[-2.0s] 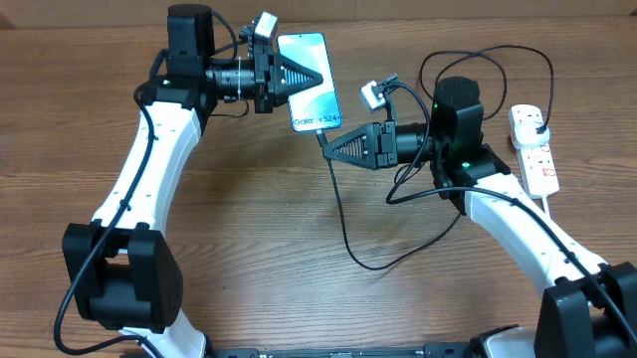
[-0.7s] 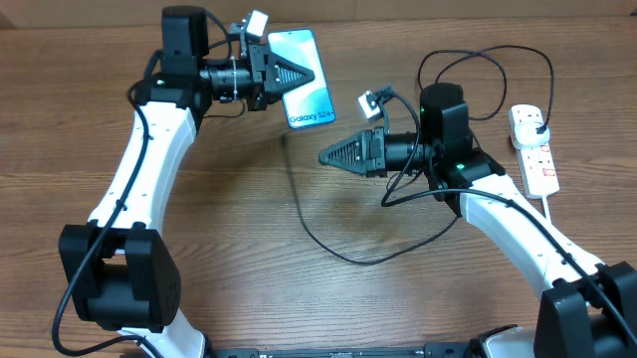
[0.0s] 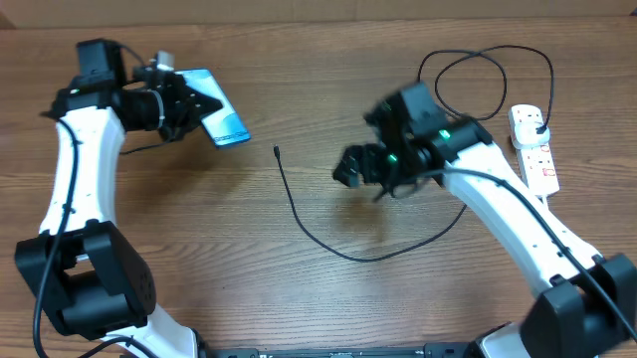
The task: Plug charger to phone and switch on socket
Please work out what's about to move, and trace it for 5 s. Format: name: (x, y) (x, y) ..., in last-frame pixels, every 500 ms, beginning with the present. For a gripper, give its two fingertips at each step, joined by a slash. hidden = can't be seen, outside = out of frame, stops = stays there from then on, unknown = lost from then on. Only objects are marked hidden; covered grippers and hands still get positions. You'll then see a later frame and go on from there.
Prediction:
Galaxy smartphone with blue screen: (214, 107) (185, 124) (186, 127) (186, 127) (186, 127) (186, 127) (186, 127) (191, 127) (197, 126) (202, 125) (204, 125)
black charger cable: (428, 149) (428, 149) (429, 149) (464, 157) (474, 159) stops
robot's left gripper: (217, 107)/(217, 107) (194, 124)/(194, 124) (194, 126)/(194, 125) (194, 126)/(194, 126) (194, 126)/(194, 125) (194, 126)/(194, 125) (194, 125)/(195, 125) (209, 124)/(209, 123) stops
robot's right gripper: (333, 172)/(372, 170) (287, 166)/(317, 154) (291, 184)/(291, 184) (370, 205)/(370, 205) (383, 222)/(399, 216) (364, 179)/(409, 171) (394, 181)/(401, 180) (385, 185)/(394, 185) (374, 191)/(383, 190) stops

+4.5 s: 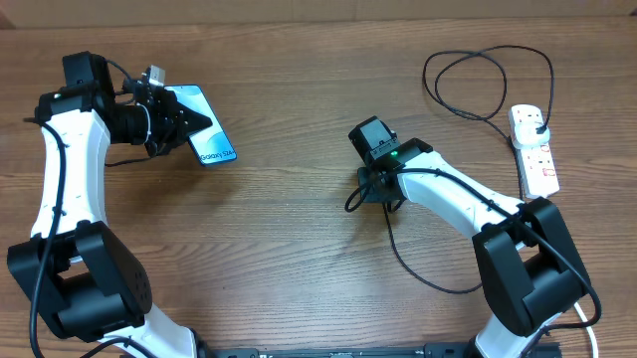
Galaxy smartphone with blue screen: (202, 125) (204, 125) (205, 125) (205, 125) (205, 125) (218, 114) (232, 102) (254, 90) (284, 79) (298, 79) (303, 81)
black charger cable: (474, 159) (475, 161) (476, 162) (476, 162) (476, 162) (467, 159) (457, 157) (449, 154) (444, 151) stops
robot's left gripper: (209, 124)/(210, 124) (210, 124)/(210, 124) (213, 124)/(213, 124) (213, 124)/(213, 124) (214, 124)/(214, 124) (219, 113)/(219, 113) (228, 95)/(228, 95) (270, 86)/(270, 86) (297, 73)/(297, 73) (310, 78)/(310, 77) (318, 81)/(318, 81)
robot's right gripper: (376, 189)/(386, 188) (375, 190)/(383, 189) (390, 198)/(395, 198) (385, 193)/(395, 193) (390, 200)/(390, 200) (388, 206)/(388, 206) (358, 193)/(358, 193) (322, 197)/(322, 197) (315, 183)/(315, 183) (311, 173)/(311, 173) (311, 169)/(311, 169)

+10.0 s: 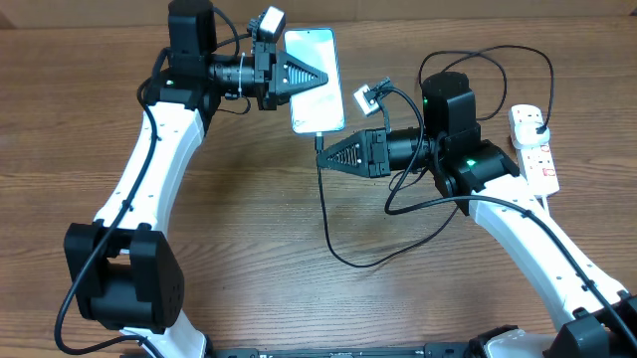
Galaxy smartphone with blue screen: (315, 81) (315, 81) (315, 81) (316, 81) (322, 85) stops
robot's left gripper: (326, 79)/(326, 79) (326, 79)/(326, 79) (326, 80)/(326, 79) (328, 81)/(328, 81) (334, 85)/(335, 85) (337, 86)/(337, 86) (337, 82)/(337, 82) (337, 82)/(337, 82) (334, 82)/(334, 81) (333, 80)/(333, 80) (339, 88)/(339, 88)
robot's right gripper: (320, 160)/(320, 160) (320, 160)/(320, 160) (324, 158)/(324, 158) (323, 154)/(323, 154) (323, 142)/(326, 141) (324, 150)/(327, 150) (325, 153)/(327, 154) (326, 154)/(326, 154) (323, 151)/(323, 151) (321, 149)/(321, 149) (340, 124)/(344, 126)

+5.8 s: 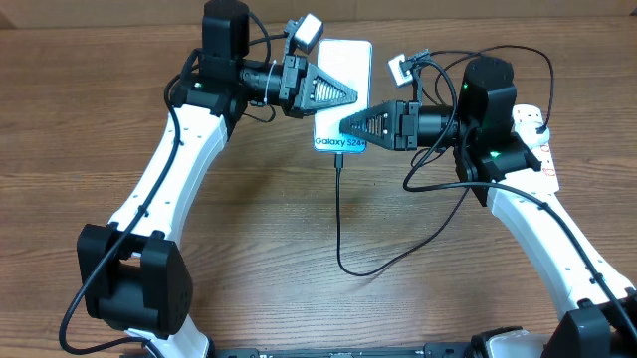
Galaxy smartphone with blue screen: (342, 96) (344, 102) (348, 119) (348, 146) (325, 164) (313, 173) stops
black charger cable: (446, 150) (445, 151) (447, 157) (451, 165) (448, 167) stops
robot's left gripper: (353, 96)/(353, 95) (350, 95)/(353, 86) (300, 73)/(304, 56) (208, 122)/(239, 93) (185, 128)/(222, 100) stops
robot's right gripper: (344, 126)/(344, 126) (344, 128)/(344, 128) (350, 147)/(350, 147) (349, 169)/(349, 169) (328, 185)/(328, 185) (313, 192)/(318, 193) (311, 187)/(324, 190) (312, 180)/(332, 187) (348, 177)/(376, 183) (449, 128)/(490, 144) (542, 122)/(579, 153)

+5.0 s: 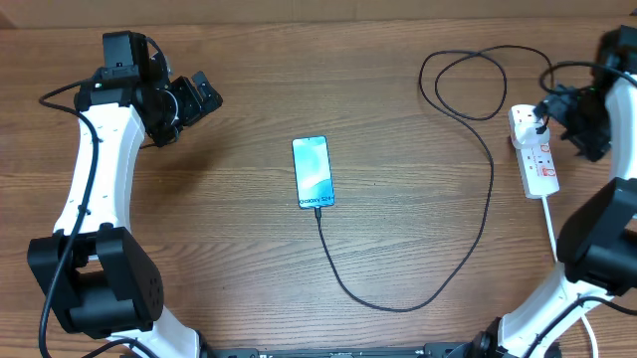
robot's right gripper: (542, 122)/(579, 153) (559, 145)/(591, 180) (551, 148)/(582, 183) (549, 151)/(579, 187) (548, 149)/(577, 185) (542, 151)/(570, 187) (544, 160)/(576, 195) (530, 147)/(573, 174) (530, 143)/(575, 168) (536, 129)/(579, 153) (536, 128)/(579, 152)

